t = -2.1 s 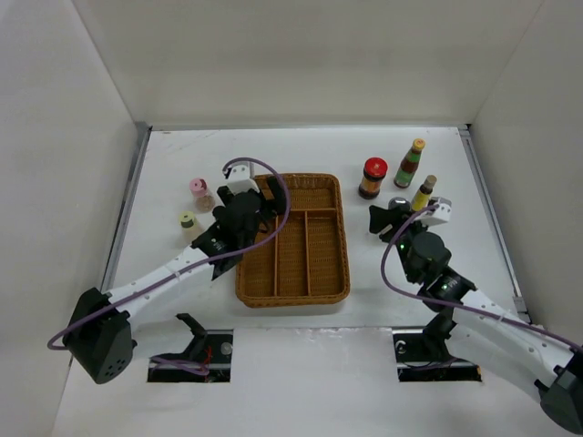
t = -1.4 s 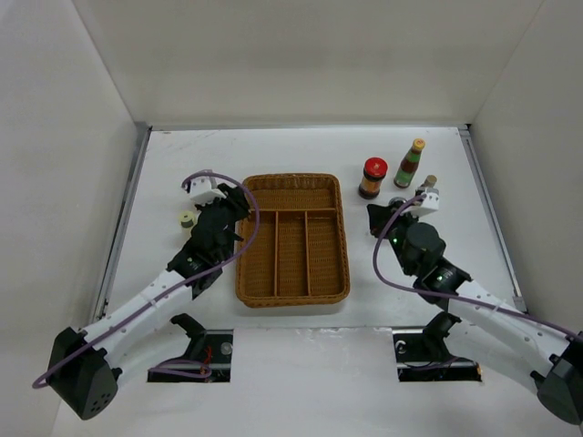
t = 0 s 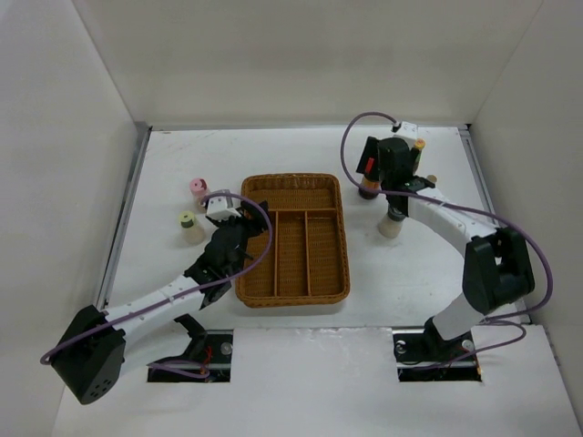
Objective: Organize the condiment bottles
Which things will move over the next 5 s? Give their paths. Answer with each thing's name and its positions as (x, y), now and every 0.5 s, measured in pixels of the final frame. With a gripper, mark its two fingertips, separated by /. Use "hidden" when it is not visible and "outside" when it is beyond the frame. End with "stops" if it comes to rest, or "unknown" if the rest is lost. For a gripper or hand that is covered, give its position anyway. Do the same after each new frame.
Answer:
red-lidded sauce jar: (372, 178) (372, 178) (367, 175) (361, 172) (349, 170) (300, 181) (270, 189) (261, 191) stops
robot's left gripper: (243, 206)/(264, 201) (243, 206)/(265, 200) (243, 205)/(265, 200) (243, 205)/(264, 200) (240, 203)/(261, 198) (214, 203)/(233, 194) (215, 207)/(234, 198) (216, 208)/(235, 199) (220, 211)/(240, 202) (244, 214)/(265, 209) (245, 213)/(265, 208)
robot's right gripper: (365, 160)/(391, 167) (360, 167)/(387, 172) (362, 170)/(384, 174) (366, 172)/(386, 175) (342, 159)/(365, 158) (277, 163)/(299, 158) (262, 186)/(282, 180) (246, 182)/(269, 175) (341, 156)/(343, 156) (385, 206)/(414, 216) (385, 207)/(410, 216)

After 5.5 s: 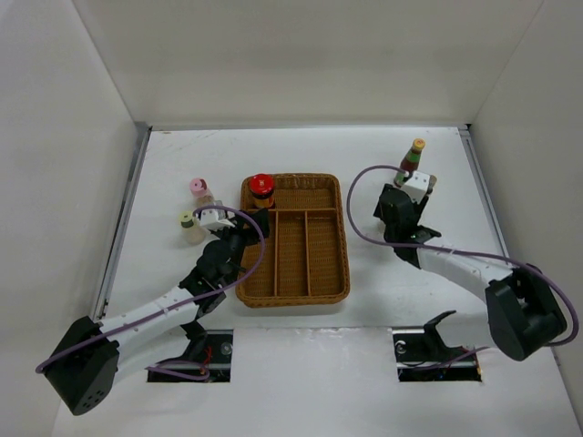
white shaker with dark silver lid: (393, 218) (338, 185) (295, 189) stops
tall green-labelled sauce bottle: (409, 164) (409, 164) (409, 164) (409, 164) (409, 164) (409, 164) (409, 164) (409, 164) (407, 164) (391, 164) (343, 168)
robot's right gripper: (386, 201)/(406, 207) (333, 163)/(354, 165) (288, 177)/(307, 176) (281, 174)/(307, 173) (398, 158)/(403, 160) (417, 141)/(437, 153) (409, 142)/(430, 151) (413, 142)/(425, 146) (415, 143)/(425, 146) (395, 135)/(406, 137) (339, 141)/(351, 141)

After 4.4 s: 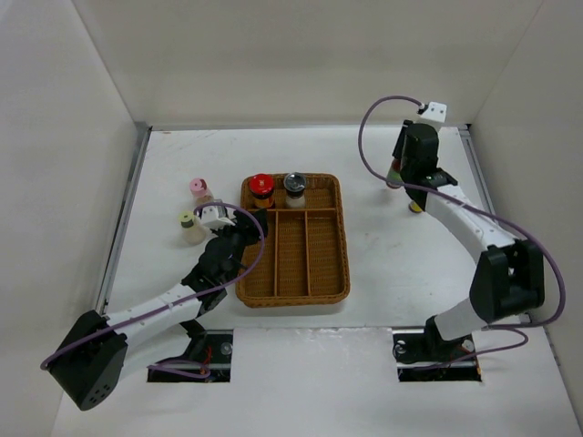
tall green-labelled sauce bottle: (400, 164) (346, 167) (329, 173) (320, 183) (316, 186) stops
small yellow-labelled bottle: (423, 195) (423, 195) (423, 195) (423, 195) (423, 195) (423, 195) hidden (423, 195) (423, 195) (401, 186) (353, 201)
robot's right gripper: (404, 139)/(415, 141) (347, 139)/(358, 139) (327, 148)/(338, 148) (318, 161)/(329, 160) (308, 157)/(326, 156) (328, 148)/(344, 148) (425, 161)/(445, 173) (426, 173)/(443, 182) (429, 174)/(437, 178) (411, 163)/(420, 166) (355, 174)/(364, 174)

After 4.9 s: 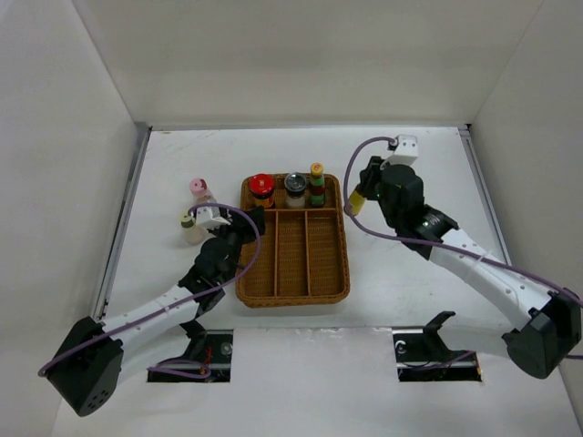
small yellow-labelled bottle: (359, 198) (325, 217) (321, 220) stops
white shaker with pale yellow cap: (190, 228) (190, 228) (190, 228) (190, 228) hidden hidden hidden hidden hidden hidden (263, 228)
robot's left gripper: (244, 211)/(260, 206) (242, 209)/(258, 204) (238, 209)/(254, 203) (217, 207)/(233, 199) (183, 207)/(194, 198) (176, 220)/(193, 203) (173, 221)/(189, 205) (177, 226)/(192, 211) (178, 224)/(189, 211) (204, 205)/(220, 196) (250, 213)/(267, 208)
robot's right gripper: (362, 171)/(371, 172) (322, 194)/(331, 193) (311, 201)/(321, 198) (305, 202)/(328, 195) (330, 196)/(333, 195) (320, 208)/(330, 205) stops

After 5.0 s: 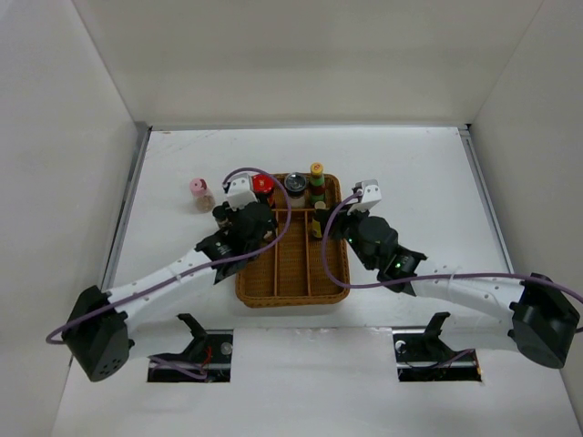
small black-capped spice jar: (222, 219) (222, 219) hidden (222, 219) (222, 219) (222, 219) hidden hidden hidden (262, 259) (262, 259)
robot's left gripper: (250, 213)/(267, 208) (252, 215)/(274, 210) (212, 200)/(235, 189) (203, 214)/(223, 202) (213, 212)/(226, 205) (213, 212)/(225, 205) (226, 223)/(240, 219) (255, 244)/(269, 243) (254, 247)/(273, 246) (232, 238)/(254, 236) (196, 202)/(216, 191)

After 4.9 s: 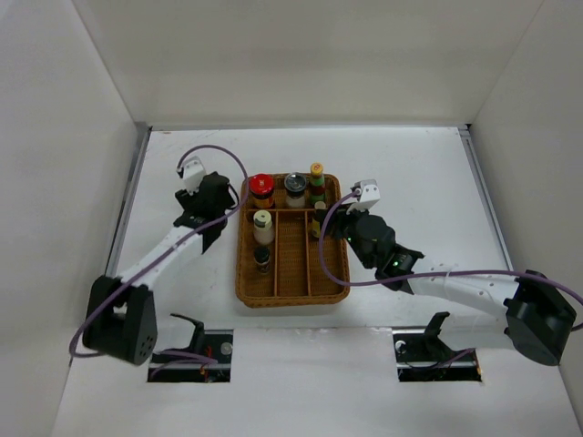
pink-capped spice shaker: hidden hidden (204, 194) (220, 180) hidden hidden (291, 229) stops
robot's left gripper: (199, 205)/(219, 195) (187, 187)/(206, 175) (193, 186)/(206, 178) (210, 163)/(225, 155) (256, 184)/(275, 183) (279, 211)/(296, 212) (280, 216)/(297, 216) (276, 214)/(304, 214) (271, 199)/(306, 199) (227, 184)/(263, 177) (195, 218)/(226, 200)
robot's right gripper: (317, 209)/(334, 206) (317, 209)/(334, 206) (316, 210)/(333, 207) (316, 210)/(333, 207) (325, 207)/(342, 205) (337, 200)/(354, 200) (338, 201)/(354, 201) (337, 200)/(355, 200) (337, 199)/(357, 200) (340, 198)/(364, 199) (341, 197)/(365, 199)

